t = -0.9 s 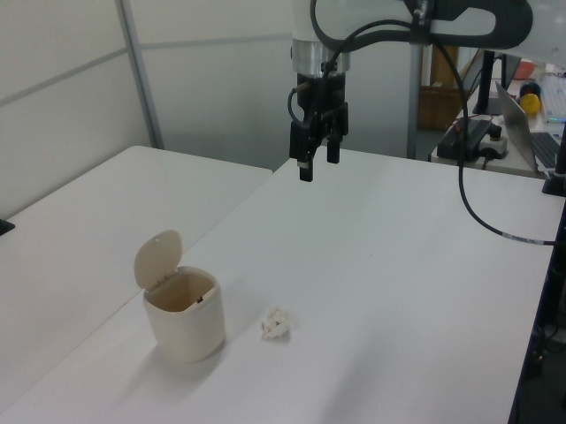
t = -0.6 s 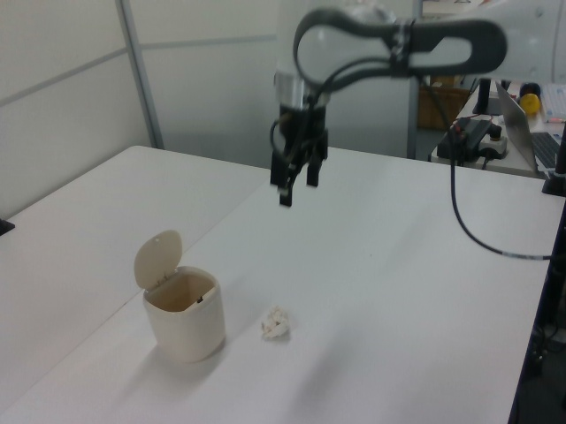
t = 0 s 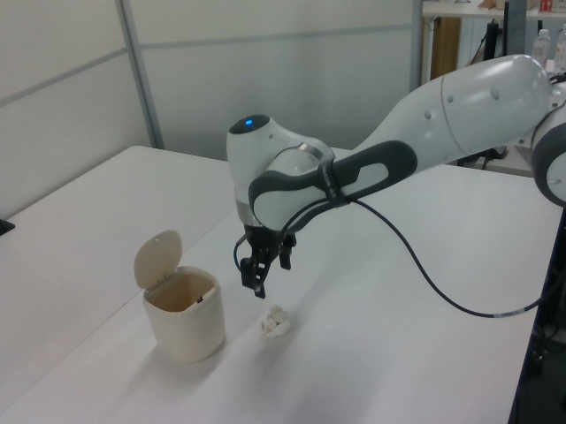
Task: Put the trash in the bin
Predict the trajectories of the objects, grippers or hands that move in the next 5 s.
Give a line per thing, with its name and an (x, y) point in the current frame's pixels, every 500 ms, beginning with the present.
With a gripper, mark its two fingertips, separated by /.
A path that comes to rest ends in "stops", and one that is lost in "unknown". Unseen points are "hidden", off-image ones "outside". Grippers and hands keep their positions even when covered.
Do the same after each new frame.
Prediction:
crumpled white paper ball: (275, 323) (275, 323) (275, 323) (271, 308) (260, 269) (234, 235) (203, 256) (192, 284) hidden hidden hidden
gripper: (285, 270)/(261, 296) (287, 290)/(267, 320) (292, 308)/(274, 337) (287, 316)/(278, 329) (271, 268)/(263, 278) (251, 228)/(240, 237) (202, 258)/(190, 265) (202, 268)/(175, 283) (216, 253)/(178, 275) (300, 211)/(272, 235) (356, 164)/(334, 184)

